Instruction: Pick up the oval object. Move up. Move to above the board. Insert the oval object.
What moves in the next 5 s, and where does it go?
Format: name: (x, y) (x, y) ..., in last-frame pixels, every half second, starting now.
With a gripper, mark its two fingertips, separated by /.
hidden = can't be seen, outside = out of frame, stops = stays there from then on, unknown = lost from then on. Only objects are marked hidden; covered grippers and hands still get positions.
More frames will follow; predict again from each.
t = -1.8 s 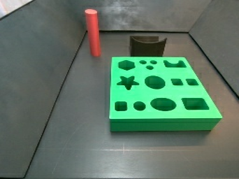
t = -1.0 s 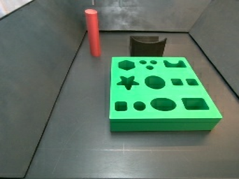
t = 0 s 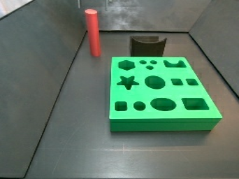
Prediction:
red oval peg: (93, 33) (93, 33) (93, 33) (93, 33) (93, 32) (92, 31) (91, 26) (91, 18) (93, 10) (93, 4) (95, 2)
gripper: (106, 10)/(83, 8) (103, 11)/(79, 9) (103, 15)/(78, 13) (104, 22)/(80, 22) (98, 26)/(87, 26) (97, 26)/(86, 26) (98, 22)/(87, 22) (96, 9)/(85, 9) outside outside outside

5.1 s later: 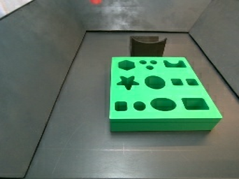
red oval peg: (96, 1) (101, 4) (109, 7) (118, 10) (127, 13) (126, 15) (122, 17) (118, 18) (120, 21) (122, 24) (127, 28)
gripper: outside outside outside outside outside outside outside outside outside outside (128, 17)/(131, 10)

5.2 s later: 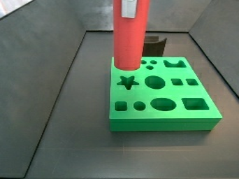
red oval peg: (130, 29) (131, 30) (135, 36) (148, 40) (159, 49) (166, 54) (172, 57) (178, 60) (177, 64) (174, 68) (171, 72)
gripper: (131, 17)/(134, 9) (132, 19)/(135, 12) (135, 28)/(139, 21) (148, 33)/(149, 26) (161, 46)/(161, 39) (172, 46)/(170, 40) (177, 45)/(173, 38) (185, 58)/(179, 50) (185, 60)/(179, 51) (181, 66)/(175, 57) (176, 70)/(171, 61)

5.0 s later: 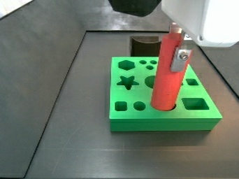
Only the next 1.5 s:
red oval peg: (171, 72) (169, 79) (168, 85) (167, 92)
gripper: (176, 70)/(171, 61) (170, 77)/(165, 65) (171, 91)/(165, 78) (171, 92)/(165, 78)

